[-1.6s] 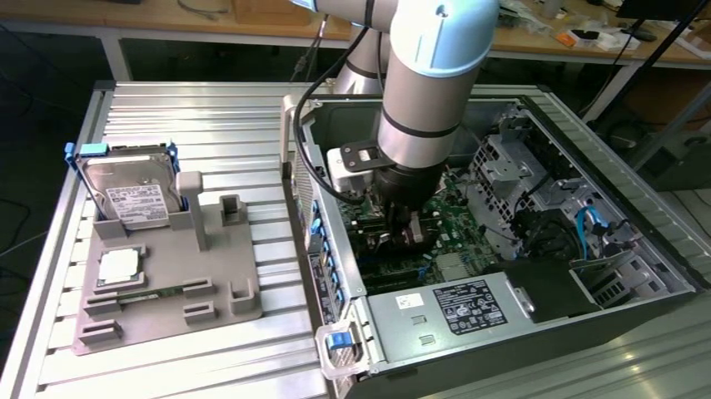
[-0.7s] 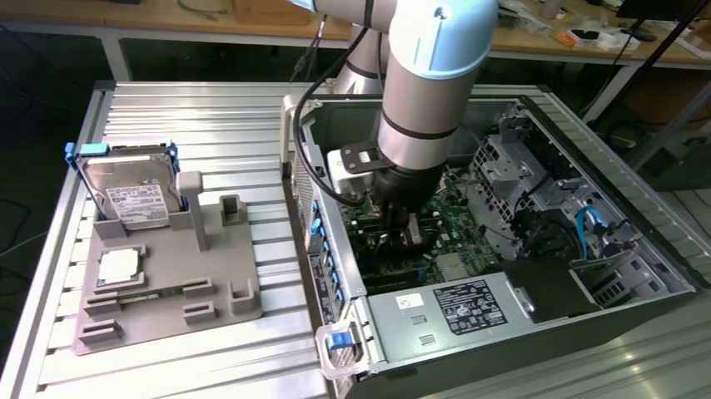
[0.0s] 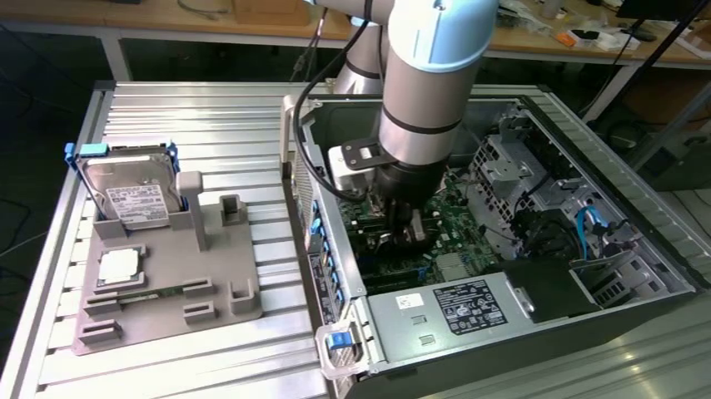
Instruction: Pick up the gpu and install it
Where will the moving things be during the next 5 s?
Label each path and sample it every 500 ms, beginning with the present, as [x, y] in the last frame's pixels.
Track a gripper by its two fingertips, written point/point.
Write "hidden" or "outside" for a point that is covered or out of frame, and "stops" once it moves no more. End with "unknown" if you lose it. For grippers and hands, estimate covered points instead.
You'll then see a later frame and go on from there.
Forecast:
gripper: [394, 228]/[399, 242] [396, 225]/[402, 239] [399, 222]/[404, 237] [401, 222]/[405, 234] [403, 227]/[404, 228] [403, 227]/[403, 228] [403, 227]/[403, 228] [403, 227]/[403, 228] [403, 227]/[403, 227] stops

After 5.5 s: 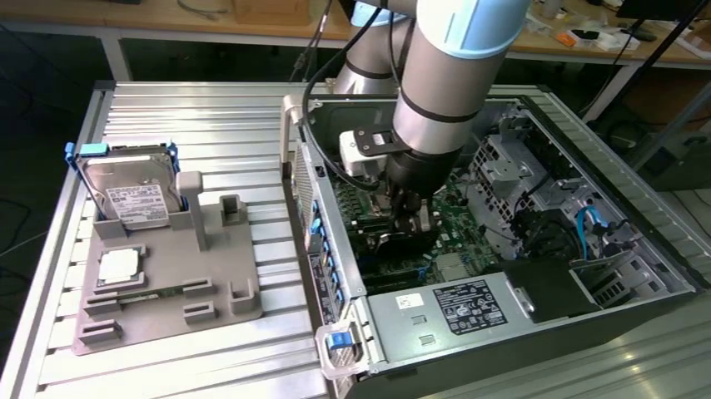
gripper: [398, 225]/[398, 225] [399, 224]/[399, 224] [399, 226]/[399, 226] [396, 227]/[396, 227] [389, 228]/[389, 228] [380, 229]/[380, 229] [376, 230]/[376, 231] [369, 232]/[369, 233] [368, 233]/[368, 233] stops

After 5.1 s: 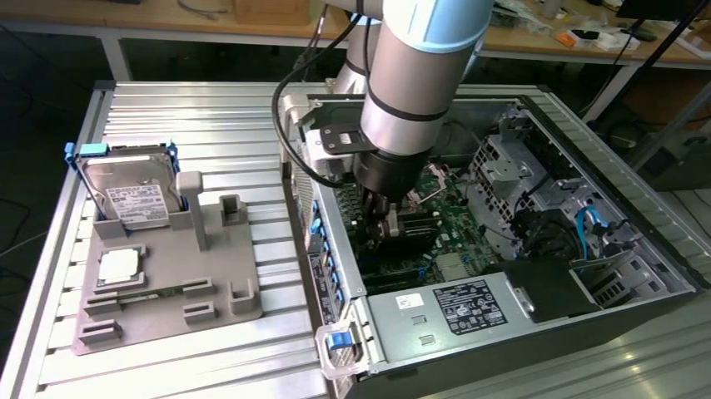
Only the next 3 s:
gripper: [365, 236]/[365, 236] [367, 230]/[367, 231] [368, 227]/[368, 228] [361, 227]/[361, 227] [349, 226]/[349, 227] [343, 226]/[343, 226] [341, 226]/[341, 226]

